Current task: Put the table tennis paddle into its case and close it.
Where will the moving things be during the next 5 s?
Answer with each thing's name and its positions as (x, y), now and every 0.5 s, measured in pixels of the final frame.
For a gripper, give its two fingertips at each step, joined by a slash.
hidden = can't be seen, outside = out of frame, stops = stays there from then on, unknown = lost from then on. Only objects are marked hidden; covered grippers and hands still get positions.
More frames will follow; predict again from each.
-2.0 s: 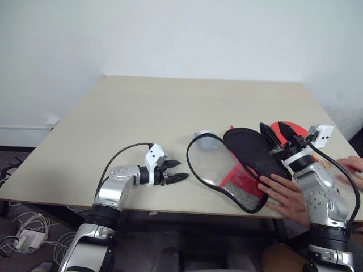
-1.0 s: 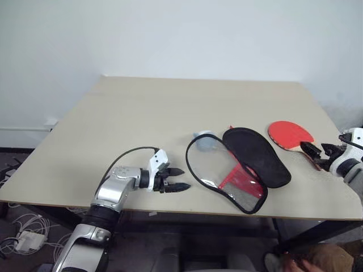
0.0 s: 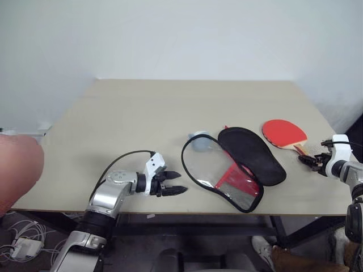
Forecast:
red table tennis paddle: (286, 138) (286, 138) (285, 139) (281, 137) (255, 138) (252, 143) (250, 148) stops
red and black paddle case: (234, 167) (234, 167) (232, 167) (230, 167) (234, 167) (234, 167) (235, 168) (235, 168) (248, 158) (254, 156) (253, 156)
left gripper: (181, 175)/(188, 189) (180, 173)/(187, 187) (180, 173)/(187, 186) (181, 172)/(188, 185) (187, 173)/(193, 186) (188, 173)/(194, 186) (189, 172)/(195, 186) (191, 172)/(197, 186) (231, 155)/(238, 169) (239, 142)/(252, 152) (223, 150)/(233, 161)
right gripper: (298, 157)/(306, 155) (301, 159)/(307, 157) (297, 163)/(303, 160) (296, 159)/(301, 157) (275, 158)/(284, 154) (270, 165)/(280, 159) (265, 171)/(275, 164) (263, 160)/(281, 153) (322, 106)/(342, 111) (329, 110)/(350, 119) (287, 137)/(308, 138)

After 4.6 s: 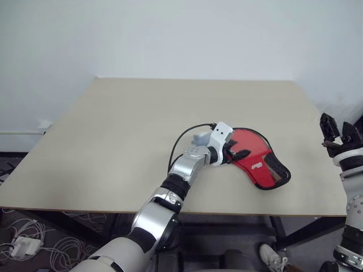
red table tennis paddle: (252, 150) (251, 150) (250, 150) (250, 150) (250, 150) (240, 156) (223, 167) (221, 169) (220, 170) (218, 175) (218, 175)
red and black paddle case: (254, 156) (253, 156) (253, 156) (253, 156) (253, 157) (243, 162) (227, 173) (224, 175) (225, 175) (223, 183) (223, 183)
blue and white plush zipper charm: (204, 142) (204, 142) (204, 142) (204, 142) (205, 142) (196, 145) (180, 152) (175, 155) hidden (174, 158) (174, 158)
left gripper: (238, 142)/(251, 151) (219, 152)/(228, 164) (205, 159)/(211, 174) (208, 159)/(215, 173) (209, 158)/(216, 173) (209, 157)/(215, 172) (209, 157)/(216, 172) (210, 154)/(217, 170) (210, 152)/(216, 168) (207, 155)/(213, 171) (204, 156)/(211, 171)
right gripper: (323, 113)/(345, 122) (278, 143)/(298, 142) (243, 168)/(260, 159) (245, 171)/(257, 164) (247, 172)/(254, 167) (238, 177)/(249, 170) (222, 189)/(238, 176) (218, 189)/(232, 180) (218, 188)/(225, 183) (215, 196)/(224, 186) (229, 170)/(239, 164)

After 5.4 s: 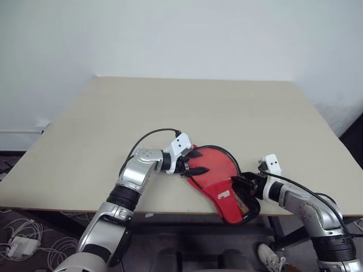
blue and white plush zipper charm: (174, 158) (174, 158) (174, 158) (174, 158) (174, 158) (173, 158) (172, 159) (172, 160) (172, 166) (177, 163) (184, 147)
left gripper: (203, 155)/(209, 169) (204, 155)/(210, 170) (204, 155)/(210, 170) (204, 155)/(211, 170) (205, 156)/(212, 170) (204, 154)/(210, 170) (194, 145)/(201, 160) (172, 134)/(179, 148) (167, 153)/(172, 164) (171, 153)/(176, 164) (179, 139)/(183, 146)
right gripper: (231, 177)/(240, 173) (233, 171)/(242, 169) (235, 169)/(240, 168) (237, 173)/(241, 172) (240, 176)/(244, 174) (238, 171)/(244, 168) (221, 167)/(234, 162) (211, 167)/(225, 159) (205, 170)/(219, 161) stops

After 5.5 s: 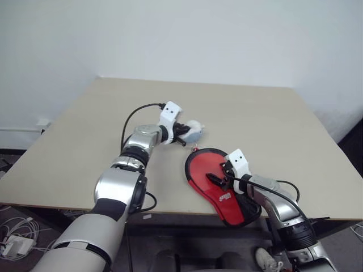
red table tennis paddle: (217, 178) (220, 180) (221, 181) (221, 181) (220, 181) (220, 180) (222, 178) (222, 178) (222, 178) (225, 180) (228, 181)
red and black paddle case: (222, 186) (225, 186) (226, 188) (226, 188) (224, 188) (224, 187) (226, 186) (226, 186) (226, 186) (230, 187) (232, 188)
blue and white plush zipper charm: (191, 131) (226, 136) (238, 147) (244, 155) (239, 152) (242, 146) (242, 147) (238, 146) (240, 148) (260, 167) (282, 190)
left gripper: (186, 125)/(191, 129) (223, 131)/(228, 134) (235, 146)/(239, 148) (242, 147)/(247, 150) (236, 146)/(242, 158) (208, 127)/(216, 135) (218, 157)/(225, 168) (213, 166)/(218, 180) (215, 167)/(220, 180) (217, 167)/(221, 182) (218, 168)/(222, 183)
right gripper: (206, 174)/(220, 164) (209, 175)/(223, 165) (210, 176)/(226, 165) (212, 176)/(226, 166) (209, 181)/(223, 169) (214, 182)/(227, 171) (234, 141)/(249, 134) (231, 143)/(243, 139) (238, 146)/(246, 143) (261, 165)/(270, 162) (283, 188)/(293, 186)

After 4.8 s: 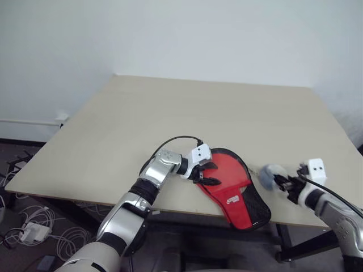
red table tennis paddle: (227, 181) (230, 183) (231, 183) (231, 184) (230, 183) (227, 182) (225, 181) (223, 180) (222, 176) (236, 157) (253, 146)
red and black paddle case: (232, 188) (234, 189) (235, 191) (234, 191) (233, 190) (231, 189) (229, 188) (227, 188) (226, 183) (238, 163) (253, 151)
blue and white plush zipper charm: (273, 177) (292, 209) (298, 243) (295, 246) (266, 242) (252, 237) (254, 235) (257, 233) (256, 231) (258, 223) (260, 208)
left gripper: (218, 167)/(222, 182) (220, 169)/(223, 184) (221, 170)/(224, 185) (221, 169)/(224, 184) (220, 168)/(224, 183) (210, 168)/(215, 180) (200, 170)/(204, 181) (193, 172)/(198, 184) (191, 173)/(197, 184) (191, 173)/(198, 183) (193, 173)/(199, 183)
right gripper: (274, 176)/(284, 174) (293, 208)/(305, 206) (299, 242)/(312, 238) (292, 246)/(308, 238) (284, 228)/(303, 214) (266, 183)/(284, 176) (238, 160)/(254, 156) (224, 158)/(235, 154) (229, 156)/(235, 153) (251, 141)/(255, 140) (271, 134)/(276, 133)

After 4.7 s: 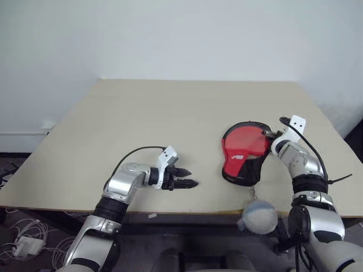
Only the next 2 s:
red table tennis paddle: (246, 147) (259, 146) (261, 146) (258, 145) (258, 146)
red and black paddle case: (246, 152) (258, 150) (260, 149) (257, 149) (257, 150)
blue and white plush zipper charm: (259, 218) (261, 201) (261, 195) stops
left gripper: (192, 173)/(199, 183) (193, 173)/(200, 182) (192, 170)/(199, 179) (188, 164)/(195, 174) (184, 159)/(191, 168)
right gripper: (263, 133)/(267, 132) (277, 134)/(281, 134) (279, 132)/(287, 132) (274, 124)/(289, 126) (249, 129)/(267, 126)

